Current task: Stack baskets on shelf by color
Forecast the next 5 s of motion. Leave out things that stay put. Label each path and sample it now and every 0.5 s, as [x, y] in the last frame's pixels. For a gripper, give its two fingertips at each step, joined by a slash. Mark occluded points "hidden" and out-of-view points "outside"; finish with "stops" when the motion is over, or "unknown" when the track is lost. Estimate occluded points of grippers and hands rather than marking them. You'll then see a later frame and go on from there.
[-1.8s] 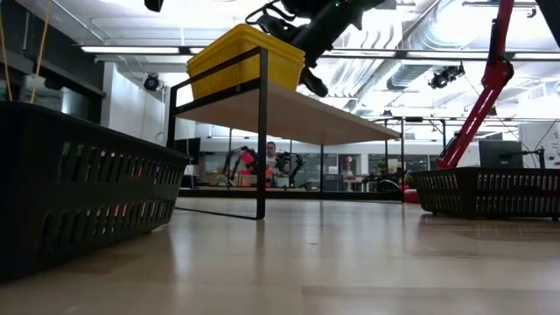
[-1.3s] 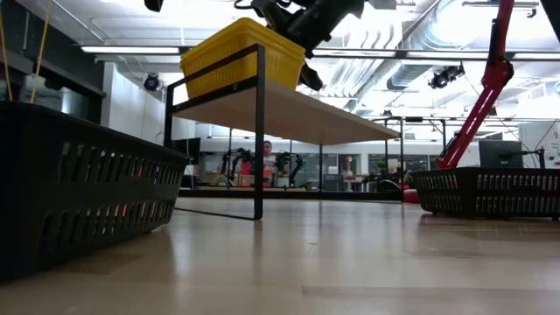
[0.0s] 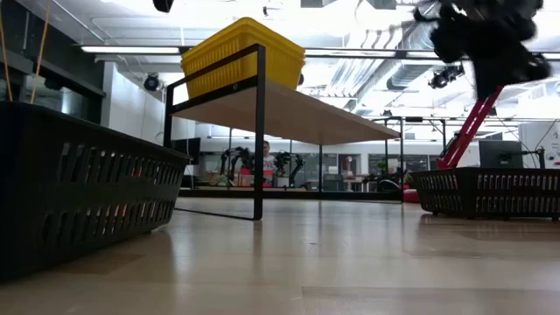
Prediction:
black plastic basket: [492, 192] [492, 192] [492, 192] [498, 184] [506, 173] [401, 38] [337, 66] [327, 83] [327, 92] stops
robot's right gripper: [480, 103]/[480, 103] [518, 165]/[533, 166] [503, 169]/[528, 169] [511, 192]/[530, 189] [518, 143]/[519, 143] [421, 42]/[421, 42] [369, 73]/[369, 73] [361, 91]/[362, 92] [354, 87]/[358, 92] [342, 64]/[352, 77] [362, 21]/[371, 37]

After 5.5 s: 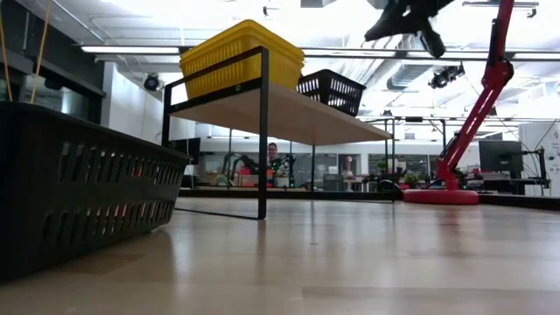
black plastic basket: [327, 94] [327, 94] [326, 94] [319, 93] [316, 92] stops
robot's right gripper: [365, 39]/[365, 40] [347, 89]/[347, 89] [332, 104]/[332, 104] [304, 100]/[304, 100] [358, 102]/[358, 102] [354, 94]/[354, 94] [347, 86]/[347, 86] [382, 74]/[382, 74] [400, 42]/[400, 42] [393, 34]/[393, 34] [389, 22]/[389, 22]

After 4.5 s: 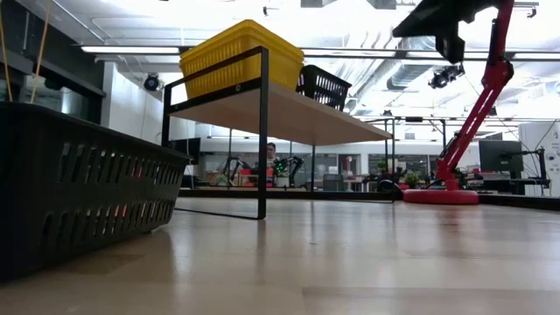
black plastic basket: [80, 188] [80, 188] [80, 188] [80, 188] [80, 188] [78, 186] [75, 184] hidden hidden [306, 57] [308, 60]
robot's left gripper: outside outside outside [67, 15]/outside [131, 68]/[107, 40] [121, 179]/[91, 175] [52, 171]/[51, 171] outside [266, 42]/[266, 42] [265, 69]/[265, 69] [263, 70]/[263, 70]
robot's right gripper: [393, 34]/[393, 34] [389, 22]/[389, 22] [389, 22]/[389, 22] [389, 22]/[389, 22] [390, 26]/[390, 26] [391, 29]/[391, 29] [391, 29]/[391, 29] [391, 31]/[391, 31] [392, 32]/[392, 32] [394, 37]/[394, 37] [395, 39]/[395, 39]

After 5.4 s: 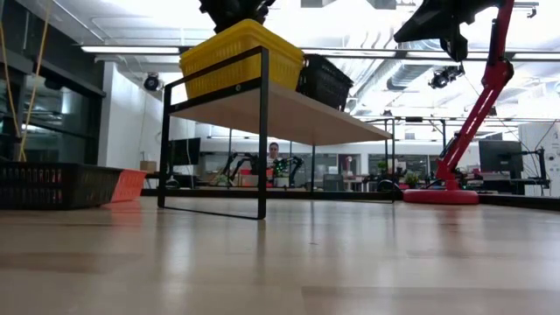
robot's left gripper: [263, 70]/[267, 67] [264, 24]/[271, 13] [288, 44]/[288, 43] [276, 83]/[276, 83] [242, 0]/[242, 0] outside outside outside outside outside [123, 59]/[122, 52]

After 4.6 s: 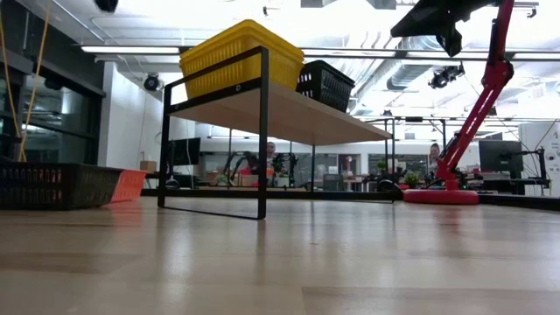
black plastic basket: [54, 186] [54, 186] [54, 186] [54, 186] [48, 178] [47, 111] [158, 6] [265, 18] [297, 38] [316, 73] [316, 81]
robot's left gripper: outside [110, 79]/[112, 69] [97, 129]/[119, 119] [91, 171]/[118, 171] [110, 195]/[115, 196] [60, 51]/[60, 51] outside outside [328, 34]/[328, 34] [323, 38]/[331, 33] outside

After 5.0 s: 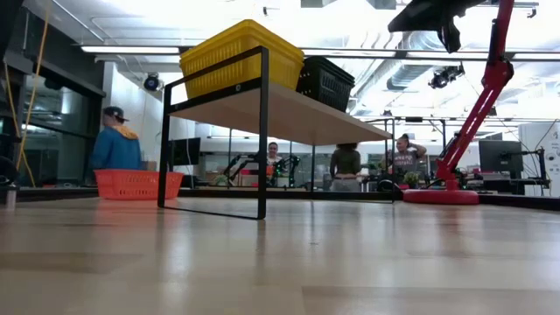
red plastic basket: hidden hidden hidden hidden hidden [546, 142] hidden hidden [348, 75] [346, 101] [350, 105]
robot's right gripper: [388, 29]/[388, 29] [387, 21]/[387, 21] [408, 2]/[408, 16] outside outside outside outside outside [381, 86]/[381, 86] [367, 108]/[367, 108] [372, 108]/[362, 106]

